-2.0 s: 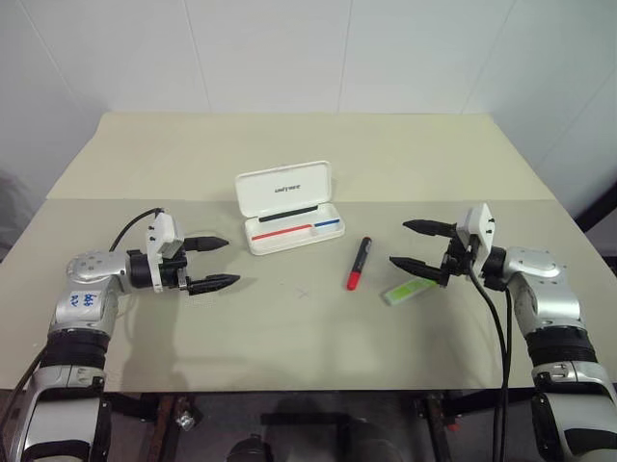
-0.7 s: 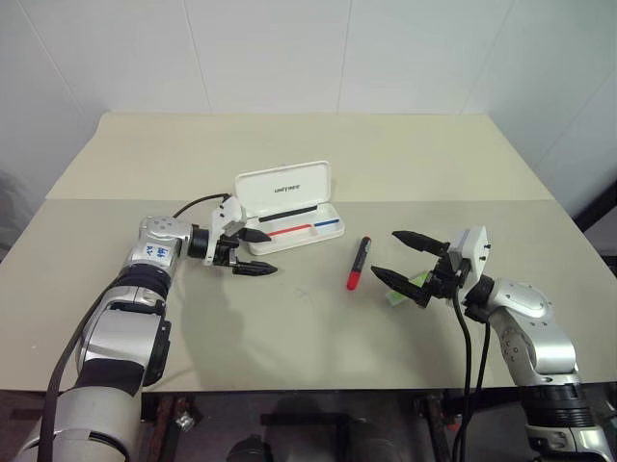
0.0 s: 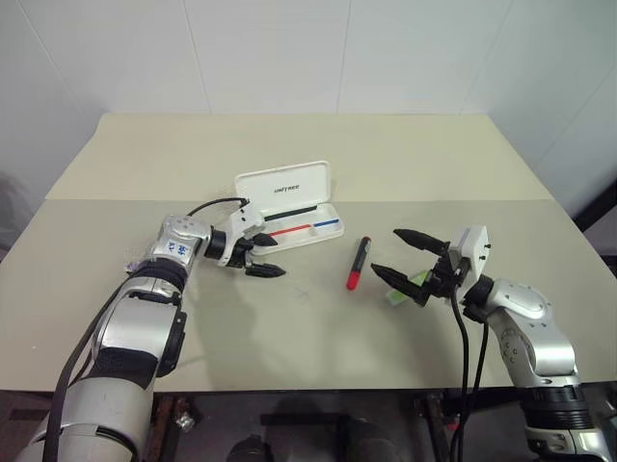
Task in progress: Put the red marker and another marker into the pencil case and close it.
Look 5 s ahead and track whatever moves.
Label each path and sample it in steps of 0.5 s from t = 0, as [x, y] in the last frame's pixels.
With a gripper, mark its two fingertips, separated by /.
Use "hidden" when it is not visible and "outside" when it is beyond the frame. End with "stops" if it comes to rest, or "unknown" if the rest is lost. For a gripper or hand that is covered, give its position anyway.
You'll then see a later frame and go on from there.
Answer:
white pencil case: [289, 209] [288, 209] [287, 209] [281, 191] [293, 232] [289, 255] [285, 278] [284, 281] stops
left gripper: [279, 244]/[286, 272] [276, 242]/[282, 262] [274, 243]/[277, 250] [262, 230]/[266, 239] [268, 277]/[270, 286] [263, 301]/[264, 309] [257, 324]/[258, 333] [260, 311]/[260, 356] [266, 305]/[267, 357] [264, 281]/[275, 331] [245, 264]/[260, 312]
right gripper: [393, 231]/[370, 264] [393, 224]/[371, 258] [393, 218]/[371, 252] [392, 206]/[372, 241] [408, 221]/[395, 259] [411, 221]/[398, 258] [415, 221]/[401, 258] [411, 226]/[396, 263] [400, 233]/[385, 270] [378, 248]/[358, 278] [360, 253]/[336, 280]

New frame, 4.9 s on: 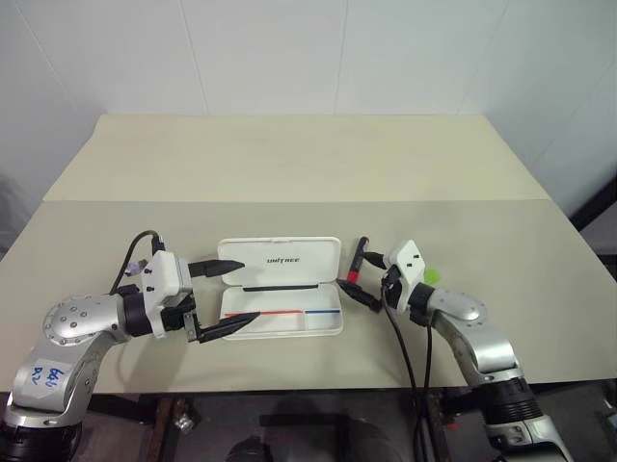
white pencil case: [281, 287] [281, 280] [281, 273] [281, 270] [283, 270] [283, 270] [283, 270] [281, 271] [280, 272] [278, 273] [269, 276]
black marker with red cap: [359, 264] [358, 264] [358, 264] [358, 264] [361, 263] [362, 264] [365, 261] [361, 252] [345, 230] [316, 261] [282, 289]
left gripper: [245, 265]/[260, 313] [245, 262]/[261, 311] [246, 260]/[262, 309] [246, 257]/[262, 306] [245, 251]/[262, 300] [245, 250]/[262, 299] [244, 250]/[261, 299] [242, 249]/[260, 298] [239, 247]/[256, 296] [236, 250]/[255, 298] [233, 250]/[254, 298]
right gripper: [360, 253]/[335, 279] [361, 255]/[338, 281] [363, 256]/[341, 284] [365, 259]/[342, 284] [367, 252]/[340, 273] [367, 255]/[349, 266] [367, 254]/[358, 260] [362, 246]/[355, 251] [344, 223]/[337, 229] [310, 252]/[307, 263] [277, 278]/[273, 289]

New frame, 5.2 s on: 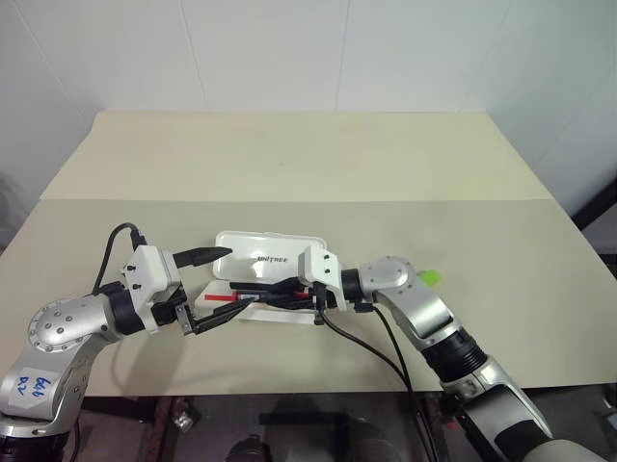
white pencil case: [265, 277] [264, 287] [263, 289] [263, 289] [263, 289] [263, 289] [263, 289] [263, 289] [260, 289] [255, 290] [248, 291]
black marker with red cap: [269, 299] [269, 307] [266, 308] [270, 308] [273, 308] [274, 308] [274, 308] [274, 308] [270, 308] [265, 308] [259, 309]
green highlighter: [414, 287] [414, 287] [414, 287] [414, 287] [414, 287] hidden [414, 287] [414, 287] [407, 288] [402, 288] [388, 281]
small gray wrapped eraser: [134, 269] [134, 269] [134, 269] [134, 269] [134, 269] [134, 269] [134, 269] [134, 269] [130, 271] [125, 274] [117, 279]
left gripper: [232, 250]/[254, 298] [232, 250]/[254, 298] [233, 250]/[254, 298] [234, 250]/[255, 298] [235, 250]/[256, 298] [244, 254]/[263, 303] [249, 264]/[263, 313] [247, 268]/[264, 316] [249, 268]/[266, 317] [251, 268]/[268, 317] [248, 274]/[265, 323]
right gripper: [263, 289]/[259, 299] [266, 298]/[264, 310] [263, 297]/[261, 316] [270, 290]/[267, 322] [277, 282]/[274, 327] [334, 263]/[332, 307] [377, 246]/[387, 288] [386, 263]/[401, 302] [388, 274]/[400, 303] [389, 283]/[394, 299] [374, 272]/[377, 290]

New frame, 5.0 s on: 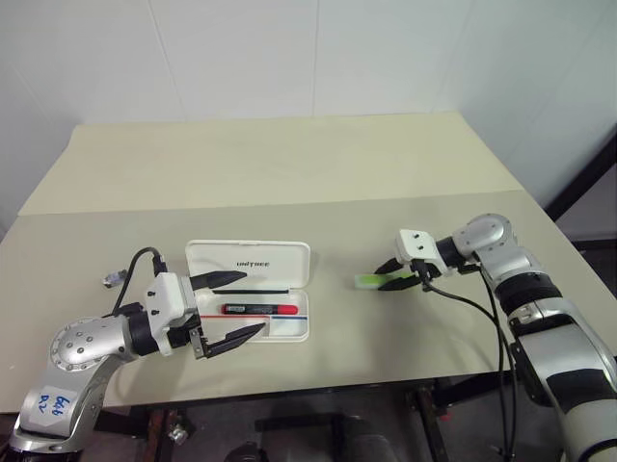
green highlighter: [388, 281] [359, 279] [315, 295] [272, 310] [228, 324] [226, 326] [223, 326] [226, 327] stops
left gripper: [248, 274]/[265, 323] [219, 272]/[237, 321] [203, 277]/[222, 326] [189, 281]/[209, 329] [174, 285]/[196, 332] [173, 283]/[194, 330] [173, 282]/[194, 329] [172, 280]/[194, 327] [169, 277]/[193, 323] [128, 272]/[163, 309] [100, 261]/[135, 292]
right gripper: [374, 272]/[377, 290] [345, 268]/[345, 288] [303, 283]/[301, 304] [262, 298]/[260, 319] [221, 313]/[219, 333] [214, 314]/[213, 334] [206, 314]/[206, 336] [207, 312]/[208, 341] [213, 306]/[214, 356] [276, 294]/[283, 344] [293, 278]/[298, 326]

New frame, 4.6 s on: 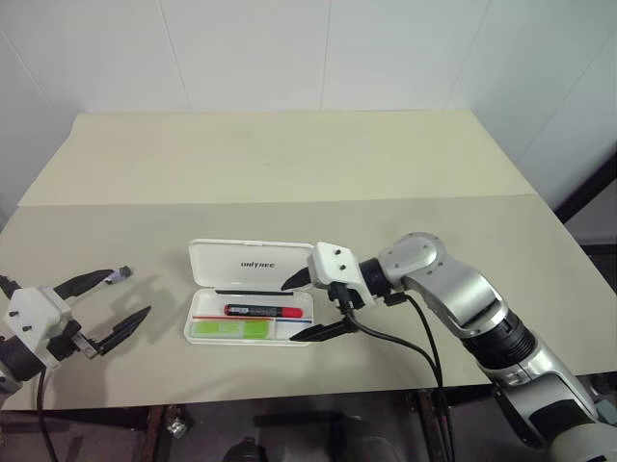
white pencil case: [253, 292] [254, 292] [256, 293] [257, 292] [258, 291] [259, 291] [258, 291] [257, 291] [259, 290] [263, 288] [266, 287]
black marker with red cap: [264, 311] [265, 311] [267, 312] [268, 311] [270, 310] [271, 310] [270, 310] [269, 310] [271, 309] [273, 308] [276, 306]
green highlighter: [229, 328] [231, 329] [233, 329] [235, 328] [237, 326] [238, 326] [237, 326] [236, 326] [238, 325] [241, 323] [244, 321]
small gray wrapped eraser: [119, 274] [120, 274] [122, 273] [124, 272] [127, 271] [132, 269] [134, 245] [181, 220] [234, 239] [270, 279] [306, 319]
left gripper: [114, 270]/[151, 306] [96, 259]/[130, 288] [88, 253]/[118, 276] [114, 260]/[140, 281] [131, 262]/[148, 276] [139, 264]/[144, 270] [142, 239]/[146, 246] [191, 214]/[194, 225] [244, 233]/[247, 245] [280, 274]/[283, 286] [316, 315]/[318, 327]
right gripper: [281, 289]/[289, 339] [296, 276]/[300, 323] [311, 265]/[312, 310] [327, 269]/[330, 316] [339, 276]/[344, 325] [341, 267]/[345, 317] [344, 257]/[347, 306] [353, 243]/[355, 292] [363, 243]/[365, 294] [373, 253]/[376, 308] [382, 264]/[387, 322]

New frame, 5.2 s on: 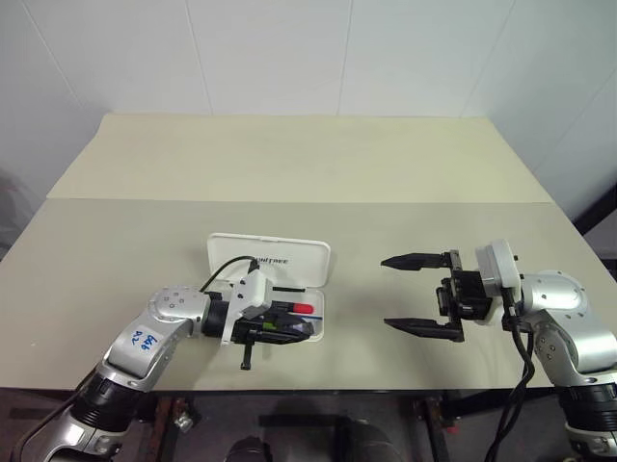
white pencil case: [266, 287] [266, 287] [266, 287] [266, 287] [266, 287] [266, 287] [266, 287] [266, 287] [263, 291] [263, 301] [263, 311]
left gripper: [308, 324]/[309, 336] [308, 317]/[309, 329] [307, 315]/[309, 332] [298, 286]/[302, 321] [289, 258]/[295, 310] [251, 232]/[255, 264] [190, 196]/[192, 201] [200, 220]/[201, 224] [228, 246]/[228, 251] [240, 271]/[239, 276] [253, 295]/[250, 300]
right gripper: [380, 263]/[384, 320] [380, 266]/[382, 322] [379, 263]/[380, 319] [378, 257]/[377, 311] [376, 250]/[373, 303] [369, 243]/[368, 297] [362, 244]/[366, 299] [364, 243]/[366, 297] [369, 247]/[370, 300] [370, 247]/[373, 301] [372, 248]/[377, 302]

